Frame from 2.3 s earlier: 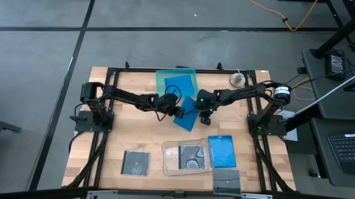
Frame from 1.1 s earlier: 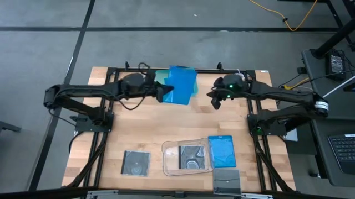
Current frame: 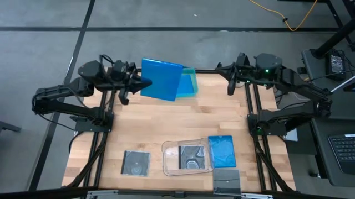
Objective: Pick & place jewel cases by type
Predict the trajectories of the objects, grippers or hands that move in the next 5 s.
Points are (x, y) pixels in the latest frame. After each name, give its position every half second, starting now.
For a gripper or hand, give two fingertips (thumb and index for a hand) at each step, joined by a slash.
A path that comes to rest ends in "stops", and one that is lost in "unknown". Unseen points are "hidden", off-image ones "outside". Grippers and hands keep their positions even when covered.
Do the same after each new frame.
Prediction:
blue Blu-ray case: (161, 80) (161, 82) (159, 78) (153, 86) (149, 93) (148, 100) (148, 108) (149, 108) (150, 103) (152, 97) (151, 88)
robot's left gripper: (152, 81)/(152, 82) (151, 83)/(151, 84) (149, 80)/(149, 81) (142, 84)/(142, 85) (140, 90)/(140, 91) (138, 103)/(138, 103) (138, 109)/(139, 109) (139, 110)/(139, 111) (140, 109)/(140, 110) (143, 100)/(143, 100) (142, 91)/(142, 91)
robot's right gripper: (215, 70)/(215, 70) (207, 73)/(207, 73) (205, 72)/(205, 71) (204, 71)/(204, 71) (204, 71)/(204, 71) (204, 71)/(204, 71) (204, 71)/(205, 71) (204, 71)/(205, 71) (204, 73)/(204, 72) (202, 78)/(202, 78) (202, 80)/(202, 79)

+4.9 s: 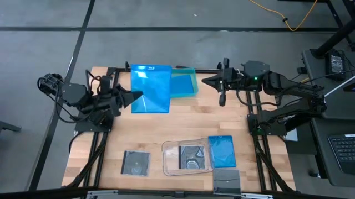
blue Blu-ray case: (151, 89) (152, 82) (165, 82) (169, 82) (170, 82) (174, 79) (179, 74) (181, 77) (179, 84) (178, 92) (182, 92)
robot's left gripper: (143, 93)/(143, 93) (145, 86)/(145, 87) (157, 87)/(158, 87) (159, 86)/(159, 87) (163, 85)/(163, 86) (154, 80)/(156, 84) (152, 79)/(154, 83) (156, 84)/(158, 87) stops
robot's right gripper: (202, 81)/(202, 80) (199, 78)/(199, 73) (181, 85)/(180, 75) (179, 84)/(177, 77) (179, 84)/(179, 82) (182, 78)/(182, 77) (192, 70)/(192, 69) (184, 75)/(184, 74) (185, 82)/(185, 81) (184, 89)/(184, 88) (187, 88)/(187, 86)

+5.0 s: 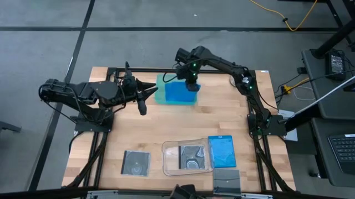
black CD jewel case: (135, 163) (135, 163) (135, 163) (135, 163) (135, 163) (135, 163) (135, 163) (135, 163) (137, 163) (142, 160) (152, 143)
human hand: outside (199, 198)/(197, 195) (196, 198)/(195, 193) (191, 195)/(193, 190) (186, 192)/(191, 185) outside outside outside outside outside outside
robot's left gripper: (156, 85)/(158, 88) (156, 85)/(158, 88) (156, 85)/(158, 88) (156, 85)/(158, 88) (156, 85)/(158, 88) (148, 102)/(149, 105) (133, 134)/(133, 137) (132, 149)/(132, 149) (133, 157)/(133, 157) (140, 156)/(140, 156) (150, 140)/(150, 140)
robot's right gripper: (187, 88)/(187, 86) (185, 88)/(185, 87) (184, 89)/(184, 88) (184, 86)/(184, 83) (177, 74)/(177, 69) (175, 86)/(176, 82) (184, 84)/(184, 82) (201, 101)/(201, 100) (208, 103)/(208, 103) stops

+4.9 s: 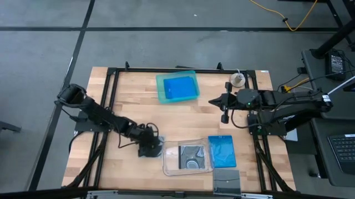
black CD jewel case: (151, 146) (156, 132) (160, 120) (174, 121) (177, 121) (177, 121) (177, 121) (177, 121) (177, 121) (178, 121) (181, 121)
robot's left gripper: (149, 143)/(149, 143) (153, 130)/(153, 130) (159, 118)/(159, 118) (176, 119)/(176, 119) (179, 115)/(179, 115) (170, 103)/(170, 103) (164, 111)/(164, 112) (161, 113)/(163, 115) (165, 114)/(168, 116) (166, 119)/(170, 121) (169, 120)/(172, 121)
robot's right gripper: (209, 102)/(209, 102) (209, 102)/(209, 102) (211, 105)/(211, 105) (210, 106)/(210, 106) (210, 107)/(210, 106) (209, 109)/(209, 109) (200, 118)/(200, 118) (199, 121)/(199, 121) (193, 122)/(193, 122) stops

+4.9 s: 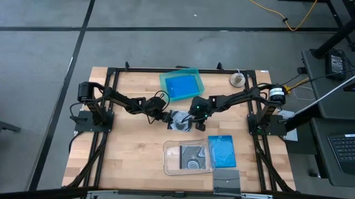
black CD jewel case: (180, 121) (182, 120) (183, 118) (184, 117) (185, 117) (186, 116) (184, 117) (183, 118) (180, 113) (176, 102) (170, 92)
robot's left gripper: (169, 120)/(172, 121) (170, 119)/(173, 120) (174, 114)/(177, 115) (174, 113)/(177, 115) (177, 112)/(179, 113) (183, 117)/(185, 118) (180, 117)/(183, 118) (179, 118)/(180, 119) (176, 114)/(177, 114) (172, 103)/(172, 103) (165, 93)/(165, 94)
robot's right gripper: (193, 120)/(193, 120) (193, 120)/(193, 120) (193, 120)/(193, 120) (193, 120)/(193, 119) (193, 120)/(193, 120) (192, 119)/(192, 119) (192, 120)/(192, 119) (193, 120)/(193, 120) (197, 117)/(197, 116) (201, 99)/(201, 99) (214, 90)/(214, 89)

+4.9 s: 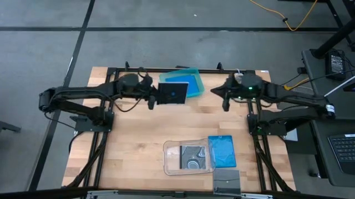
black CD jewel case: (172, 93) (160, 86) (158, 87) (158, 83) (158, 78) (164, 79) (171, 87) (169, 88) (163, 84) (153, 77) (147, 73)
robot's left gripper: (167, 95)/(167, 95) (156, 88)/(156, 88) (154, 88)/(154, 88) (153, 82)/(153, 83) (153, 76)/(153, 77) (159, 78)/(159, 79) (164, 87)/(164, 87) (163, 88)/(163, 89) (156, 82)/(156, 83) (138, 73)/(138, 73) (150, 86)/(150, 86)
robot's right gripper: (211, 91)/(211, 90) (224, 85)/(224, 84) (225, 87)/(225, 86) (224, 87)/(224, 86) (223, 87)/(223, 87) stops

